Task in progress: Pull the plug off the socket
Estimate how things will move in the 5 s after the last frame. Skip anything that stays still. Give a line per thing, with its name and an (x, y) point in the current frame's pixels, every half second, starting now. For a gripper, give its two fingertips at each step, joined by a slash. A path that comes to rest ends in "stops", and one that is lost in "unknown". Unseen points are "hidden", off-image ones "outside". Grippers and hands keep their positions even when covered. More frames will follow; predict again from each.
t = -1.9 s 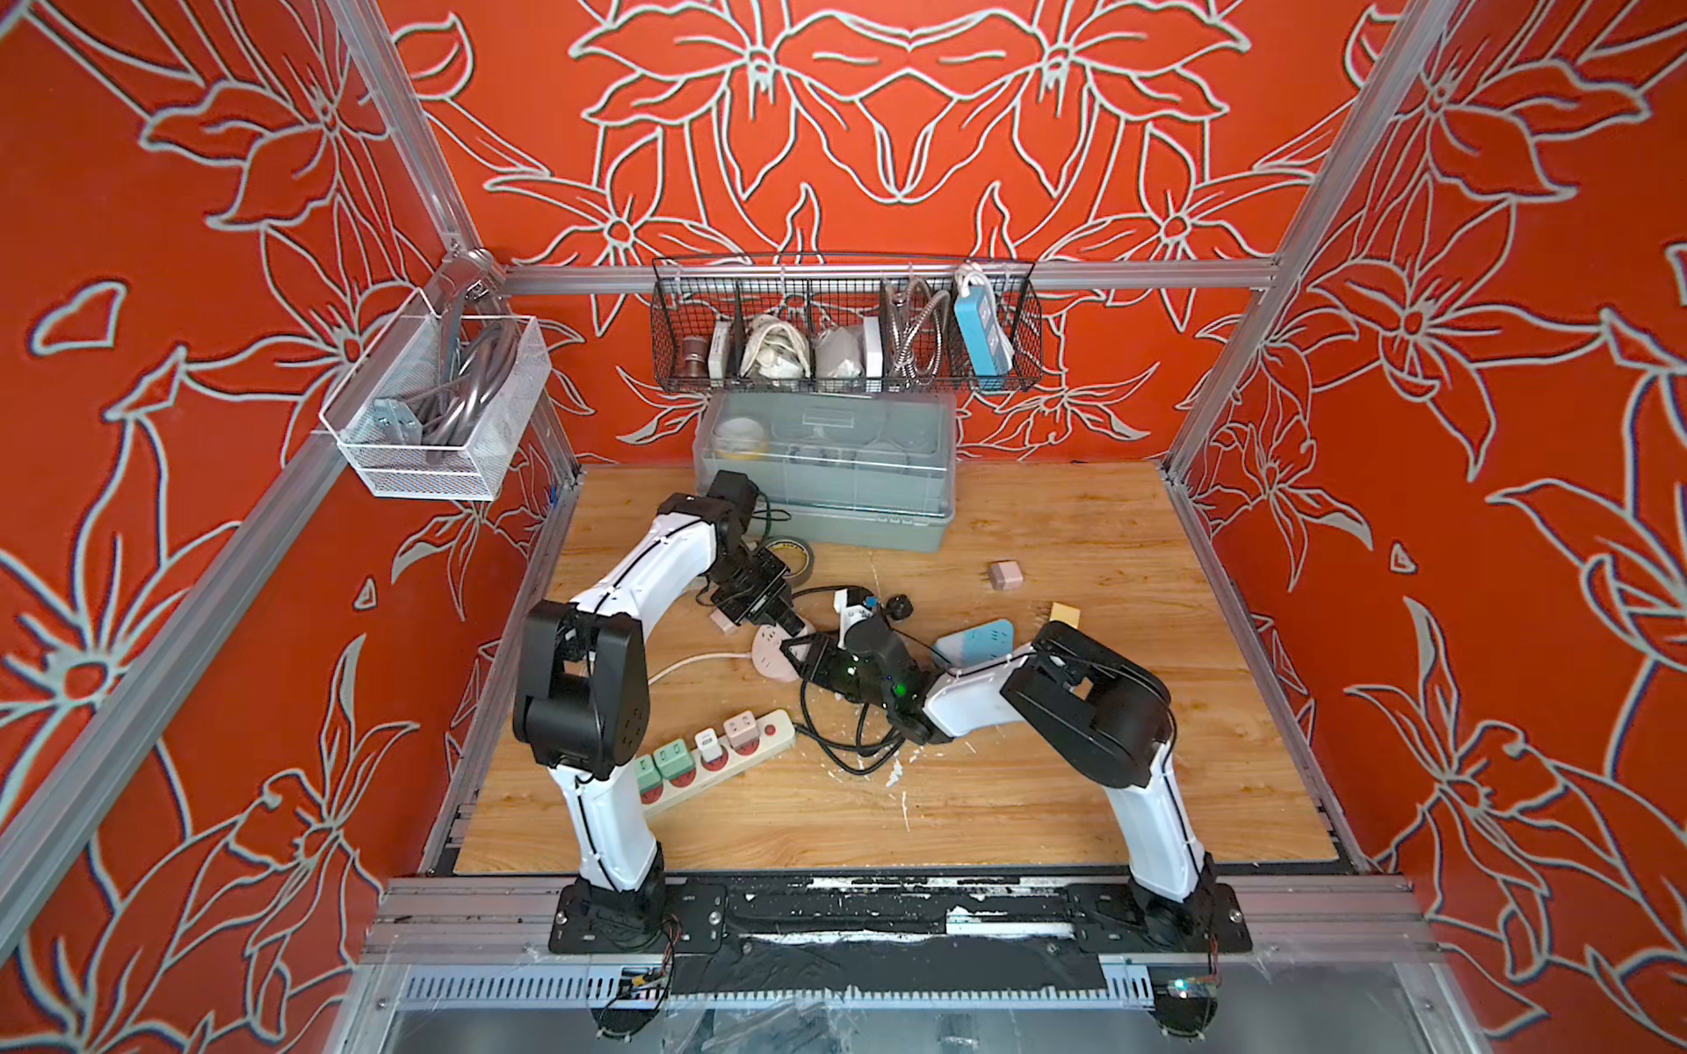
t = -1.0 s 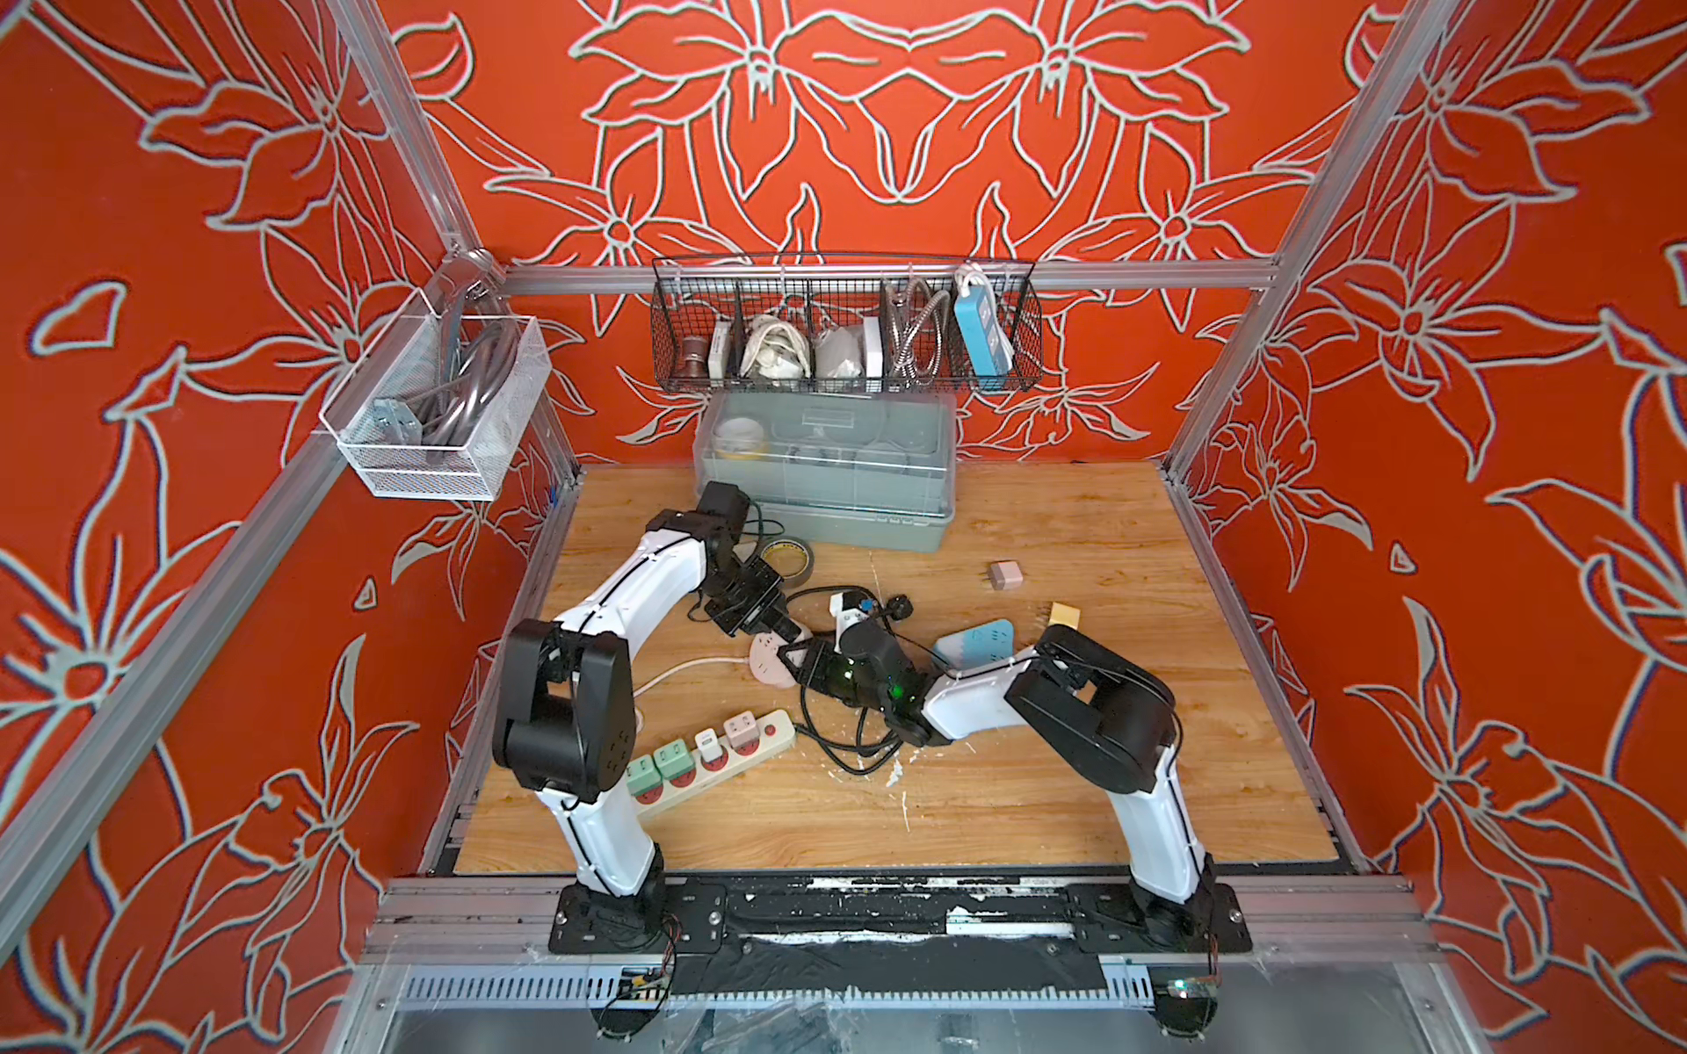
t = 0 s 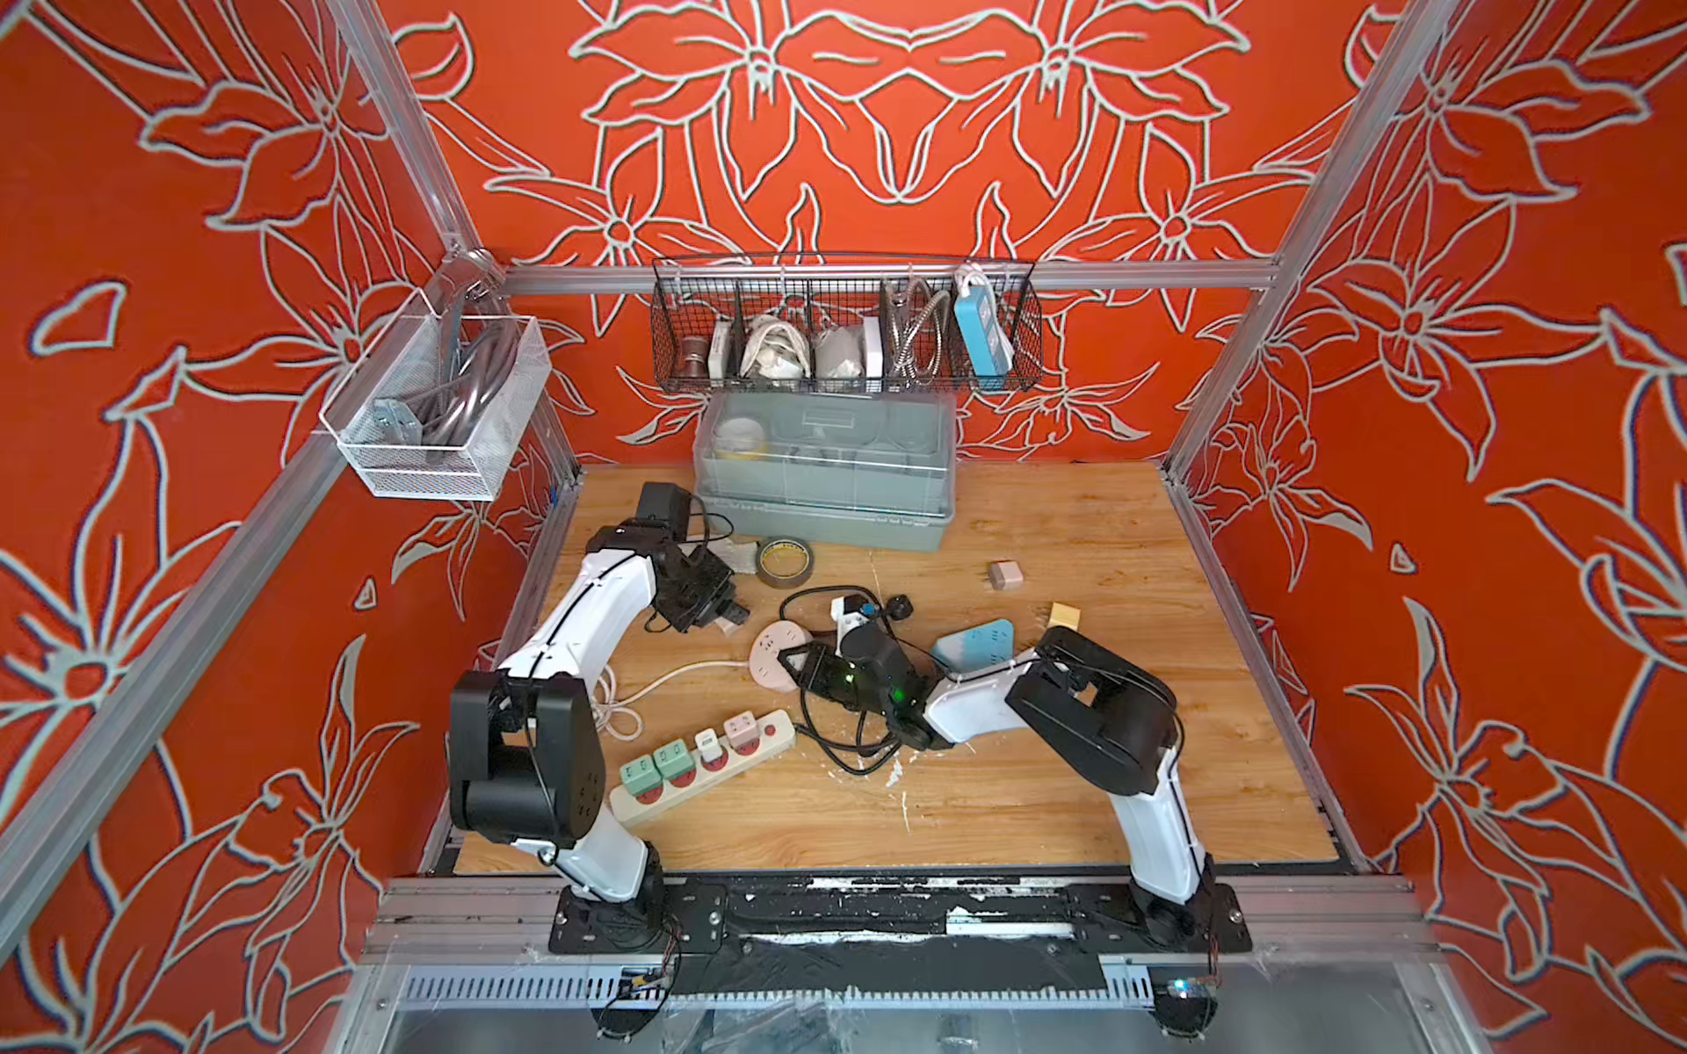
black plug: (735, 614) (707, 609) (667, 627) (654, 630) (651, 635) (651, 635) hidden hidden hidden hidden (651, 635)
robot's left gripper: (720, 609)/(731, 595) (689, 608)/(701, 594) (652, 633)/(662, 618) (654, 637)/(660, 621) (642, 650)/(653, 618) (621, 662)/(638, 621) (716, 628)/(751, 627) (739, 688)/(763, 715) (732, 717)/(749, 744) (742, 724)/(752, 742) (749, 728)/(757, 743)
robot's right gripper: (783, 657)/(796, 663) (780, 656)/(814, 665) (809, 632)/(853, 630) (845, 671)/(888, 659) (847, 675)/(889, 664) (854, 687)/(896, 673) (887, 712)/(928, 696) (908, 740)/(948, 723) (916, 741)/(954, 726) (881, 729)/(915, 727) (828, 793)/(859, 783)

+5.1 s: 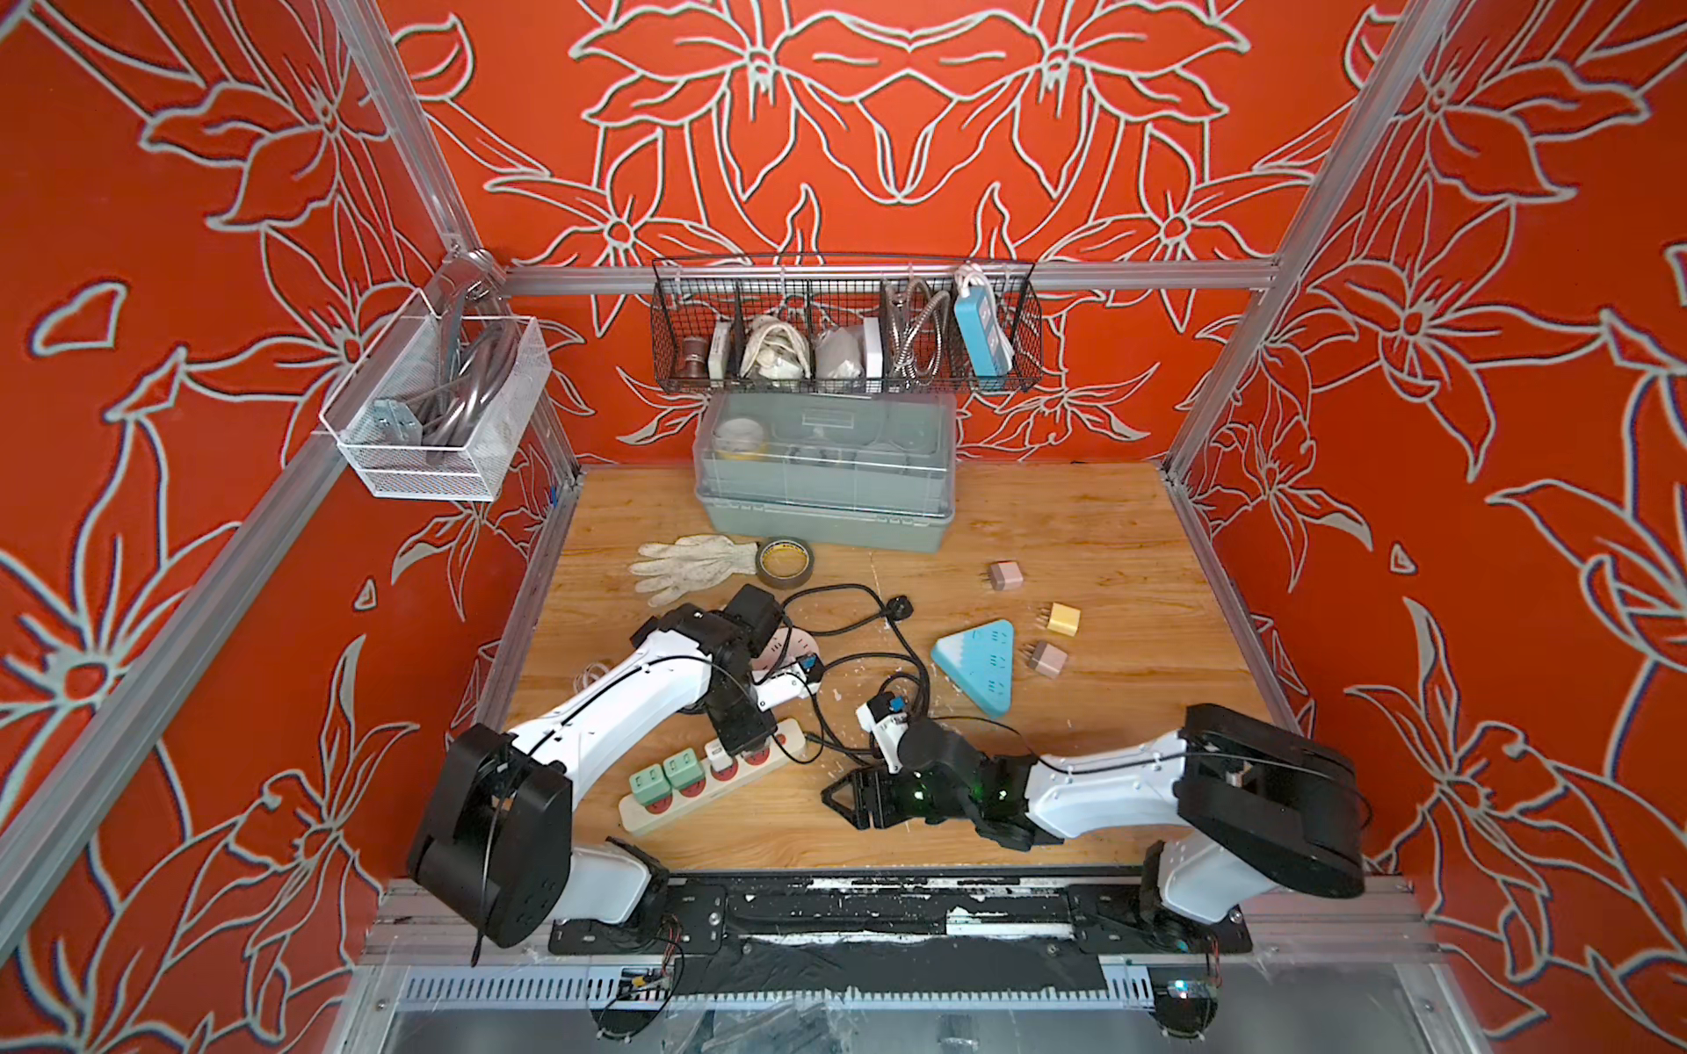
cream power strip with red sockets: (714, 775) (724, 779) (734, 783) (739, 785) (742, 784) (746, 783) stops
pink plug: (751, 740) (762, 743) (773, 745) (778, 746) (782, 744) (786, 745) (790, 744) (790, 741) (789, 737) (788, 735) hidden
white plug: (720, 756) (731, 760) (742, 763) (747, 764) (750, 763) (756, 762) stops
green plug: (685, 769) (696, 774) (707, 778) (714, 780) (716, 778) (720, 776) stops
green plug: (648, 785) (662, 791) (675, 796) (681, 798) (683, 794) (686, 792) stops
robot's left gripper: (752, 730)/(759, 745) (762, 735)/(770, 749) (774, 735)/(781, 749) (780, 733)/(787, 747) (781, 732)/(788, 746) (787, 732)/(793, 747) (789, 730)/(795, 745) (790, 725)/(796, 740) (792, 723)/(798, 738) (808, 707)/(814, 722) (804, 695)/(812, 709)
robot's right gripper: (822, 794)/(853, 784) (807, 750)/(838, 751) (805, 738)/(827, 750) (809, 732)/(825, 742) (811, 730)/(819, 738) (826, 730)/(832, 739) (829, 729)/(834, 739) (829, 725)/(835, 734) (831, 725)/(837, 735) (844, 735)/(850, 747) (844, 734)/(850, 746)

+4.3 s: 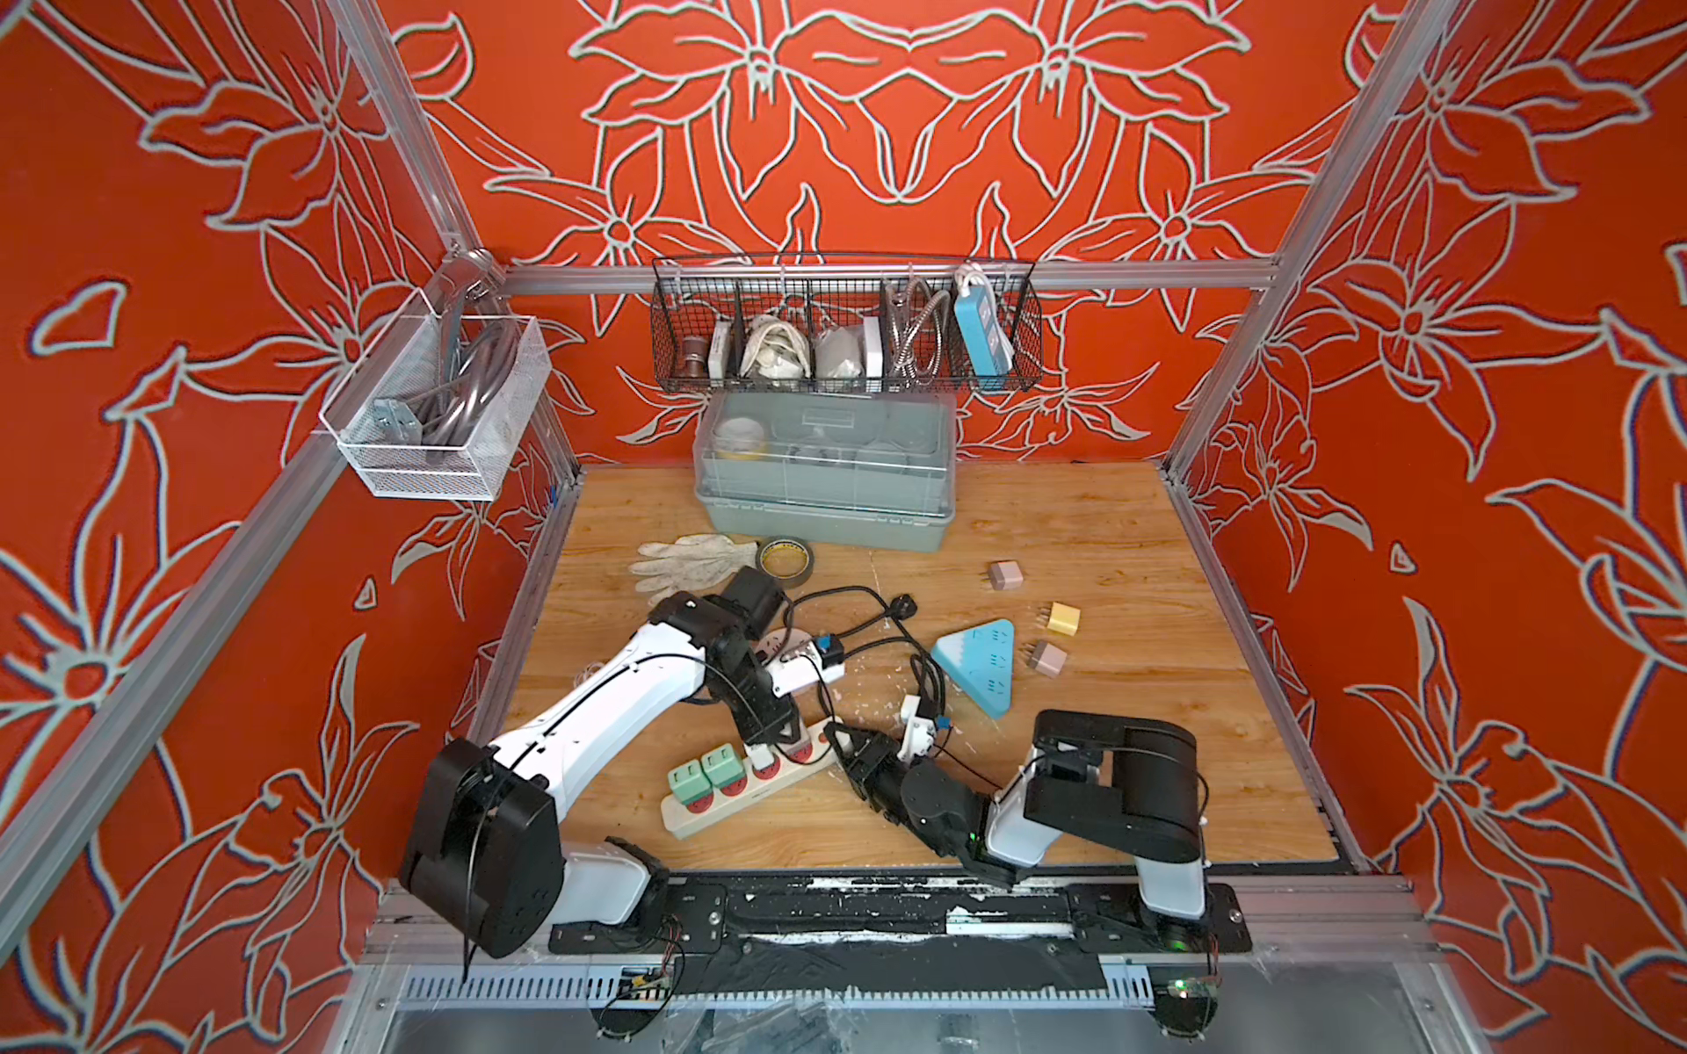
pink plug: (788, 735) hidden hidden hidden (704, 678) (706, 681) (708, 685) (709, 688) hidden hidden hidden
robot's left gripper: (790, 722)/(796, 736) (806, 726)/(811, 741) (766, 625)/(781, 631) (676, 667)/(688, 655) (689, 677)/(699, 664) (698, 691)/(709, 675) (673, 682)/(698, 651) (705, 632)/(736, 632) (754, 684)/(776, 716) (752, 735)/(767, 767) (755, 750)/(769, 778)

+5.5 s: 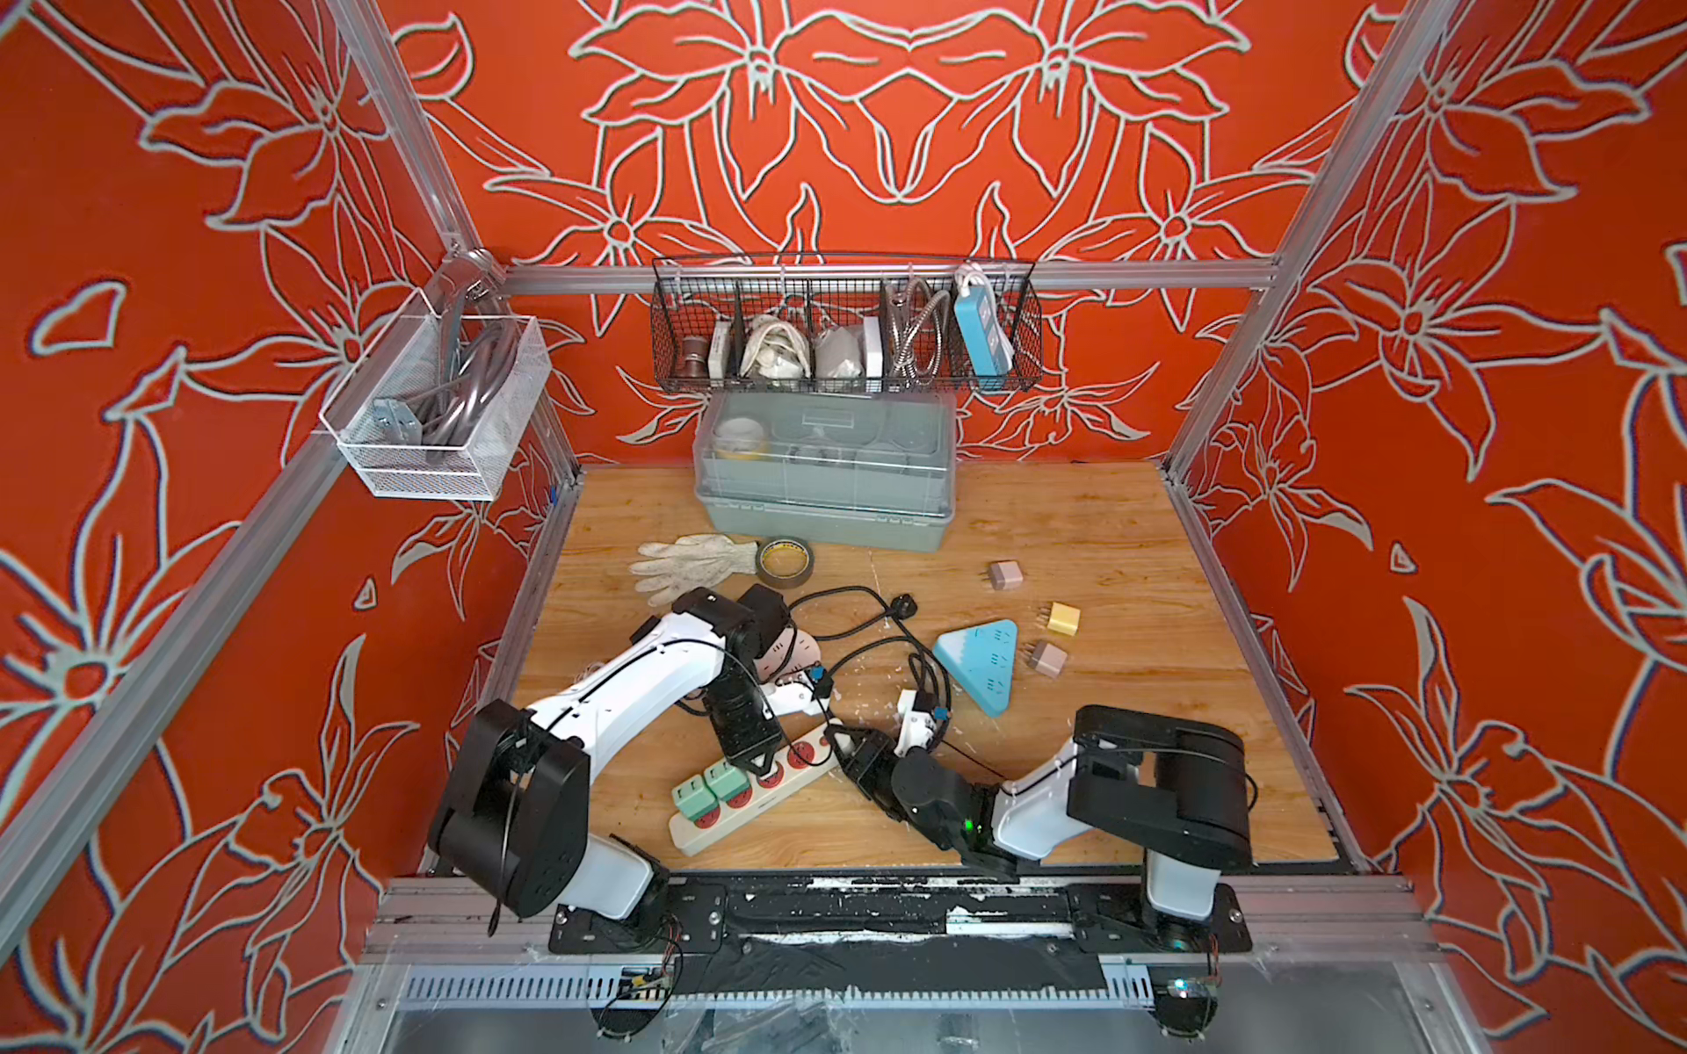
white plug: (762, 764) (762, 762) (769, 739) hidden hidden hidden hidden (646, 748) stops
robot's left gripper: (758, 760)/(764, 773) (760, 754)/(766, 767) (772, 727)/(778, 740) (752, 657)/(765, 664) (653, 684)/(664, 672) (642, 752)/(646, 736) (640, 765)/(646, 736) (614, 761)/(626, 724) (677, 664)/(702, 655) (751, 700)/(773, 726) (742, 760)/(758, 794)

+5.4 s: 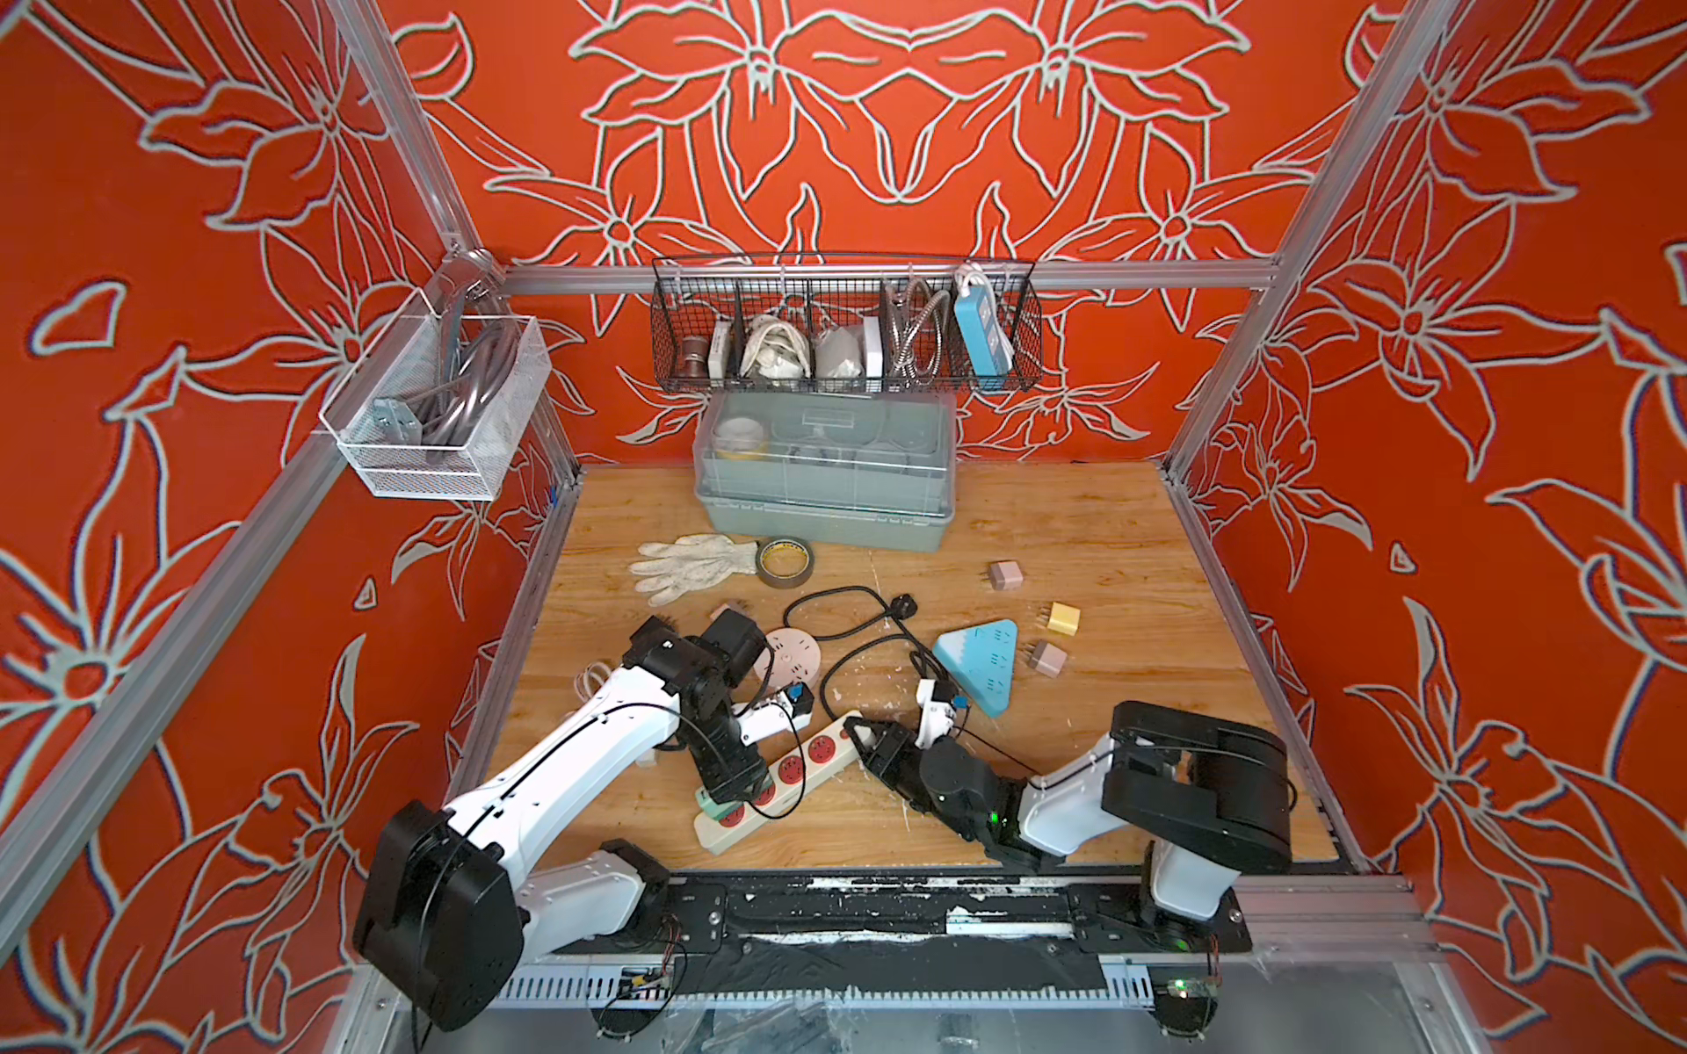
green plug: (749, 777) (751, 779) (754, 780) (754, 761) (754, 743) hidden hidden hidden hidden hidden (619, 622)
robot's left gripper: (740, 763)/(755, 796) (755, 774)/(762, 790) (756, 768)/(763, 783) (756, 760)/(761, 776) (772, 745)/(778, 763) (737, 660)/(752, 670) (674, 641)/(691, 636) (599, 654)/(607, 639) (605, 634)/(609, 620) (608, 622)/(612, 608) (594, 635)/(605, 601)

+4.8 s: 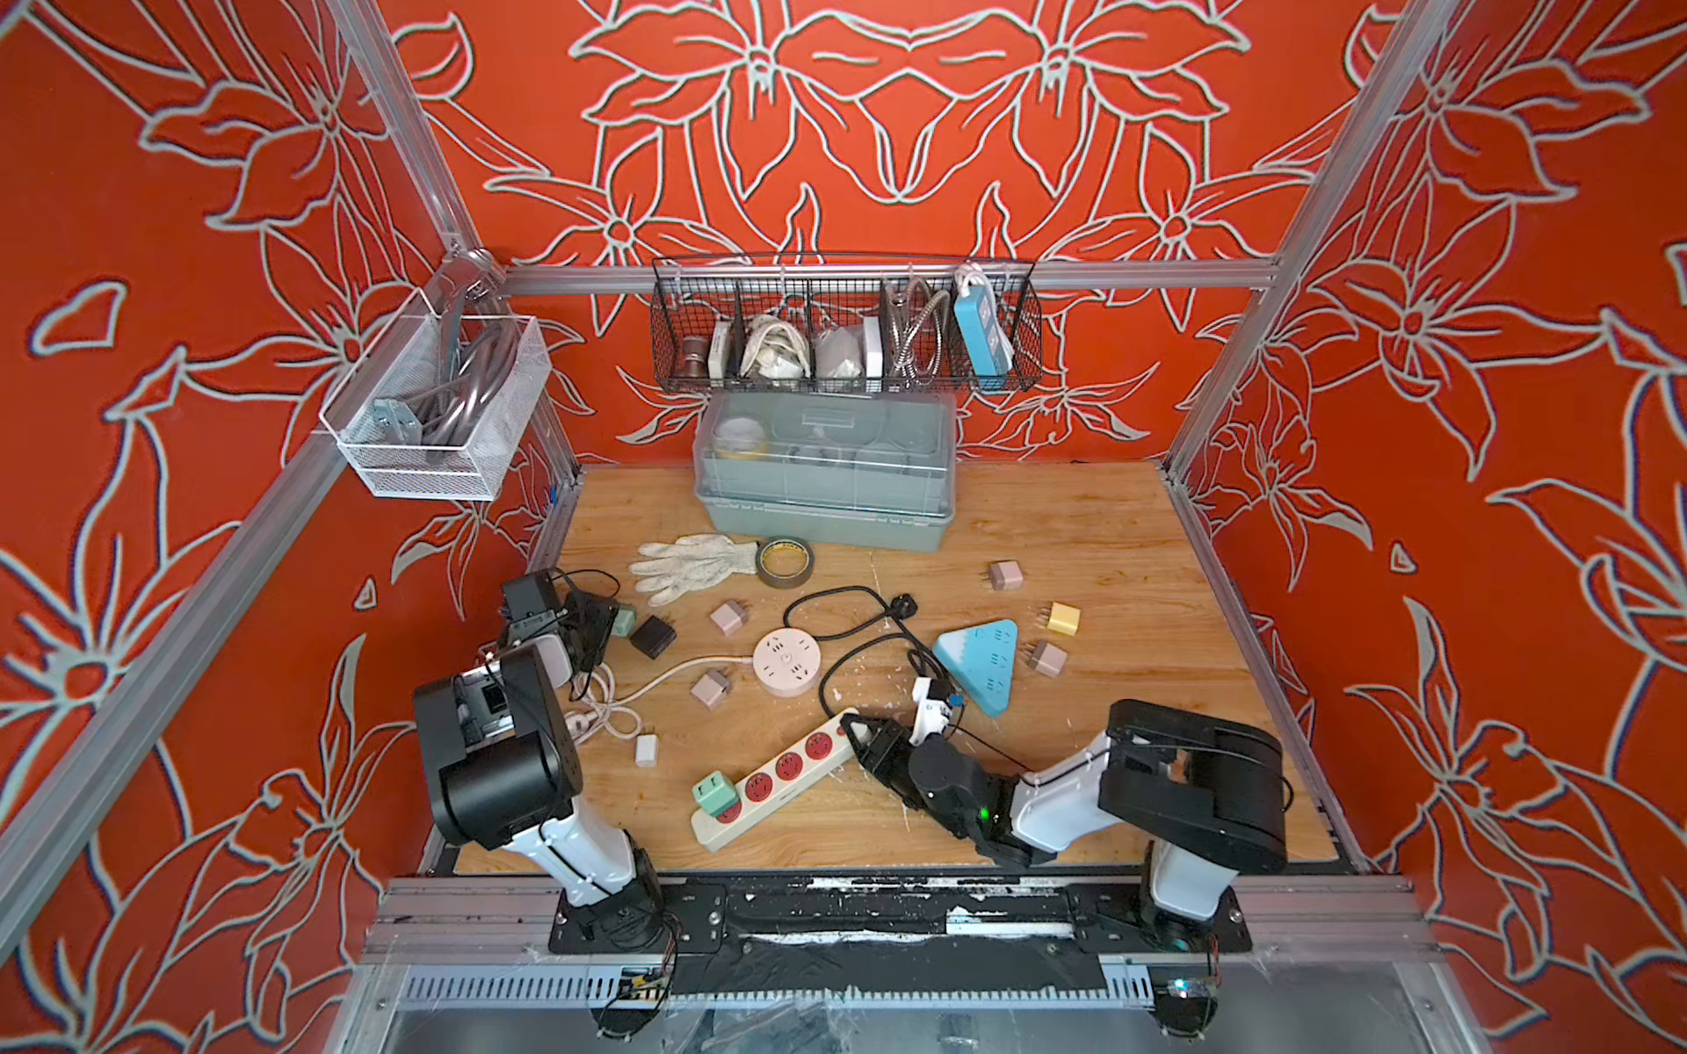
robot's left gripper: (603, 631)/(612, 600) (592, 652)/(604, 615) (664, 597)/(693, 577) (750, 654)/(774, 673) (725, 772)/(740, 807) (716, 772)/(730, 808) (722, 776)/(735, 808) (723, 786)/(736, 816) (721, 794)/(729, 812) (719, 791)/(726, 805) (715, 763)/(722, 777)

